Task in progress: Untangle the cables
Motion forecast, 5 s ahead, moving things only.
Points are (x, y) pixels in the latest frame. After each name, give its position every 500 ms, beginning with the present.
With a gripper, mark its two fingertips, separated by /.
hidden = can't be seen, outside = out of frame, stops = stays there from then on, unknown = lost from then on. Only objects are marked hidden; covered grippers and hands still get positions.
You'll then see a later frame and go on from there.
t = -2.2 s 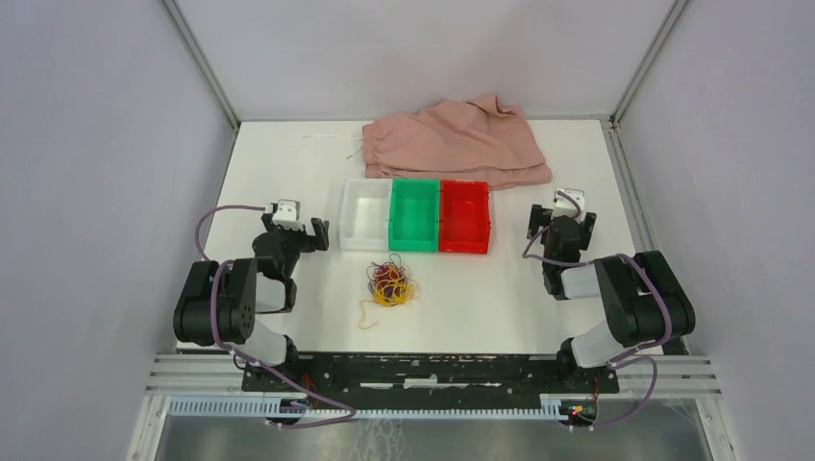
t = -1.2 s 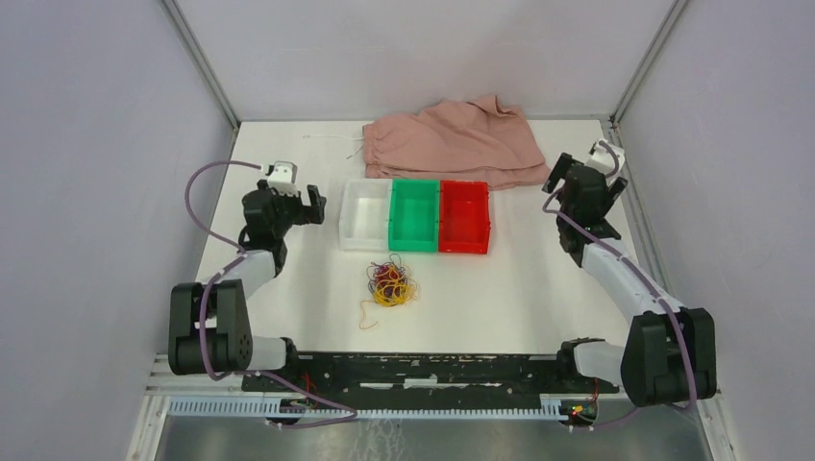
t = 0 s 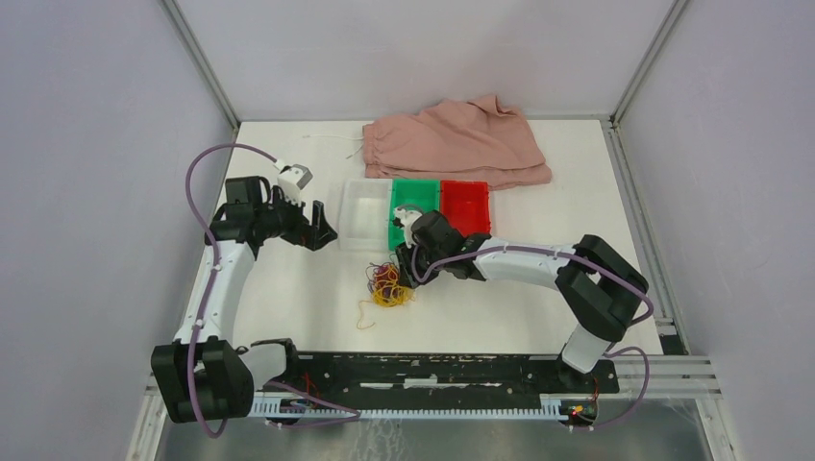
yellow cable: (392, 283) (392, 283) (392, 283) (390, 283) (388, 281) (380, 272) (372, 262) (355, 242) (336, 218) (329, 202) (332, 209)
robot's left gripper: (310, 223)/(336, 235) (311, 224)/(336, 236) (313, 230)/(338, 243) (312, 229)/(337, 243) (319, 231)/(341, 248) (340, 245)/(354, 273) (343, 240)/(348, 250) (331, 220)/(331, 220) (320, 191)/(320, 191) (326, 197)/(326, 197) (330, 204)/(330, 204)
robot's right gripper: (400, 283)/(408, 278) (399, 273)/(399, 273) (398, 284)/(410, 273) (401, 284)/(401, 284) (383, 266)/(383, 266) (351, 246)/(351, 246) (343, 245)/(343, 245) (348, 255)/(363, 236) (332, 250)/(350, 224) (344, 249)/(363, 225) (340, 249)/(355, 219)

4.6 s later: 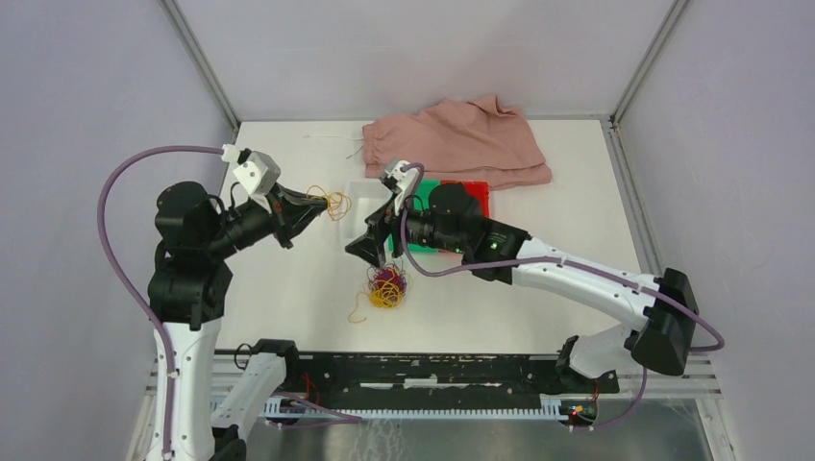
yellow cable: (332, 202) (332, 211) (336, 218) (443, 167) (454, 195) (462, 222) stops
robot's left gripper: (328, 201)/(328, 201) (331, 205)/(331, 205) (321, 194)/(338, 213) (309, 203)/(339, 228) (309, 209)/(339, 235) (309, 211)/(339, 236) (311, 213)/(340, 237) (313, 220)/(340, 245) (313, 224)/(340, 251) stops
robot's right gripper: (346, 247)/(364, 222) (332, 244)/(346, 215) (333, 219)/(333, 219) (440, 179)/(440, 179) (462, 197)/(462, 197) (456, 202)/(472, 199) (400, 235)/(417, 225) (394, 281)/(407, 270) (376, 284)/(389, 277) stops

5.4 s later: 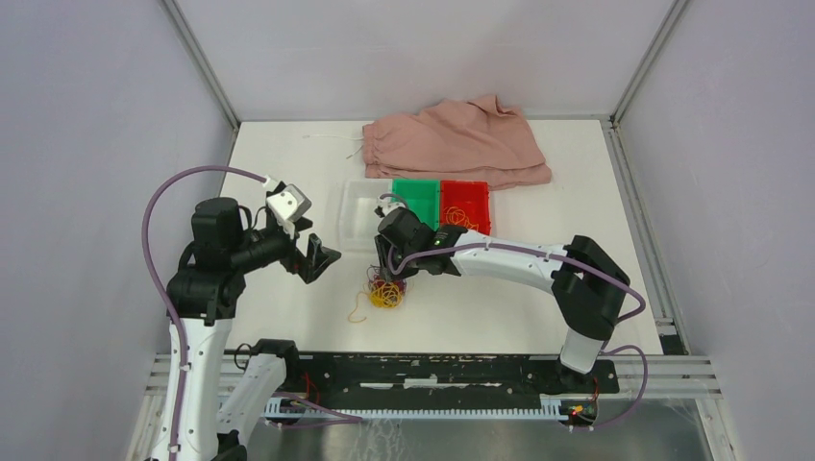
yellow cable: (382, 295) (382, 295) (383, 295) (384, 291) (375, 274) (354, 250) (350, 253) (345, 256) (341, 260) (353, 246) (370, 220)
robot's left gripper: (314, 224)/(340, 252) (315, 227)/(341, 255) (316, 228)/(341, 256) (315, 229)/(341, 257) (327, 242)/(348, 273) (336, 236)/(352, 264) (345, 233)/(347, 236) (343, 234)/(343, 234) (343, 236)/(343, 236) (340, 234)/(345, 242) (309, 199)/(330, 215)
robot's right gripper: (382, 275)/(391, 272) (376, 272)/(391, 268) (383, 277)/(396, 276) (384, 268)/(384, 268) (355, 241)/(355, 241) (333, 220)/(333, 220) (323, 214)/(323, 214) (348, 233)/(365, 222) (347, 232)/(364, 223) (346, 206)/(346, 206) (376, 179)/(376, 179)

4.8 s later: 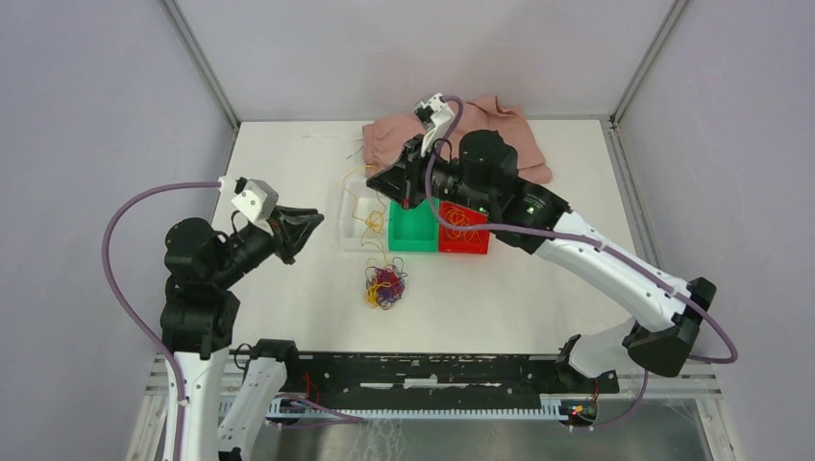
yellow cable: (371, 219) (368, 222) (358, 226) (348, 230) (331, 219) (308, 197) (285, 172) (280, 155) (331, 197) (402, 207) (437, 212)
robot's left gripper: (319, 210)/(323, 213) (334, 213)/(353, 245) (337, 204)/(341, 209) (314, 180)/(314, 180) (288, 128)/(288, 128) (274, 89)/(274, 89) (246, 42)/(246, 42) (237, 17)/(237, 17) (276, 106)/(276, 106) (374, 169)/(374, 169) (456, 160)/(460, 163)
robot's right gripper: (369, 180)/(369, 180) (365, 184)/(365, 184) (343, 206)/(343, 206) (342, 220)/(342, 220) (379, 198)/(379, 198) (387, 214)/(405, 181) (344, 263)/(361, 231) (350, 258)/(350, 258) (359, 170)/(359, 170) (432, 171)/(432, 171) (476, 174)/(476, 174)

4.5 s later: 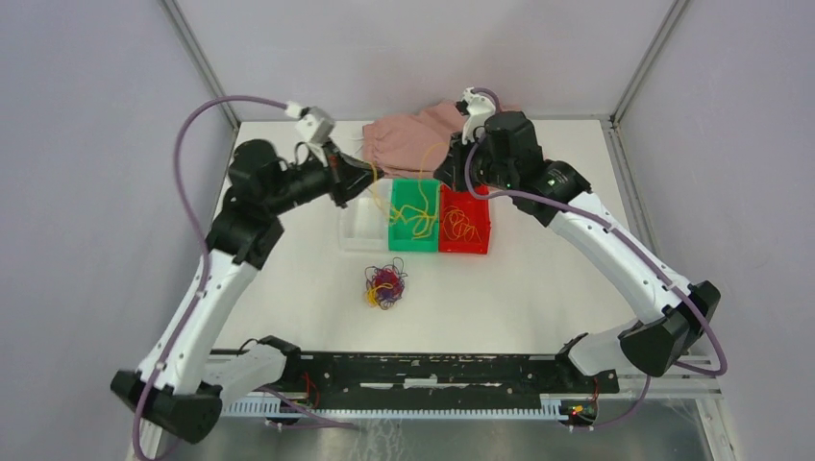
yellow cable: (407, 208) (440, 213) (472, 218) (469, 219) (466, 219) (462, 220) (462, 220) (462, 222) (463, 220) (464, 216) (465, 214)
robot's left gripper: (381, 170)/(381, 170) (457, 161)/(463, 165) (425, 178)/(447, 201) (348, 170)/(377, 190) (332, 203)/(361, 225) (329, 202)/(359, 224) (326, 197)/(357, 220) (326, 198)/(357, 221) (327, 211)/(357, 234) (314, 237)/(342, 258) (295, 235)/(323, 253)
robot's right gripper: (436, 173)/(436, 173) (477, 174)/(477, 174) (489, 172)/(489, 172) (467, 171)/(467, 171) (460, 187)/(460, 187) (456, 202)/(462, 202) (458, 184)/(478, 183) (473, 215)/(474, 215) (456, 215)/(467, 214) (405, 253)/(425, 242) (373, 285)/(381, 274)

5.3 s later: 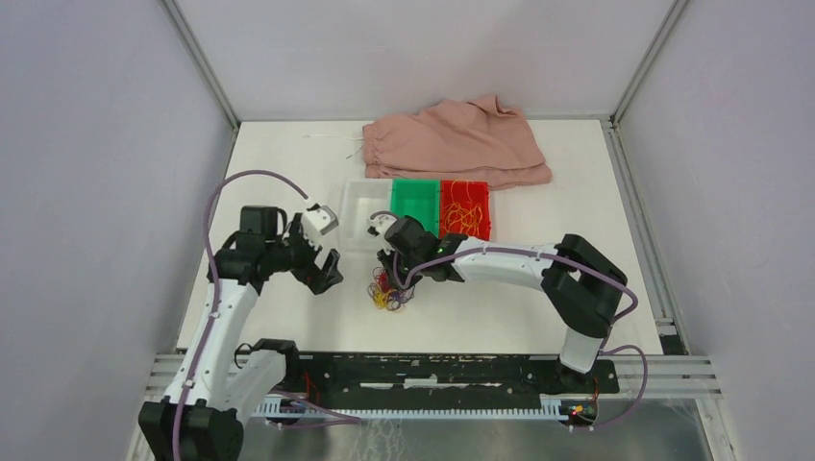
yellow cable: (378, 297) (376, 293) (375, 291) (377, 282) (370, 260) (355, 221) (348, 204) (343, 188) (325, 152) (265, 120) (152, 114)
robot's left gripper: (320, 253)/(342, 277) (351, 267)/(362, 300) (367, 273)/(368, 302) (365, 282)/(365, 282) (360, 241)/(360, 241) (326, 189)/(326, 189) (320, 179)/(320, 179) (317, 169)/(317, 169) (301, 130)/(301, 130) (199, 35)/(199, 35) outside
robot's right gripper: (391, 284)/(393, 282) (384, 277)/(385, 276) (380, 277)/(381, 277) (385, 275)/(385, 275) (388, 274)/(388, 274) (401, 278)/(402, 277) (385, 251)/(406, 236) (338, 237)/(352, 220) (347, 252)/(355, 244) (359, 268)/(371, 258) (366, 277)/(382, 266)

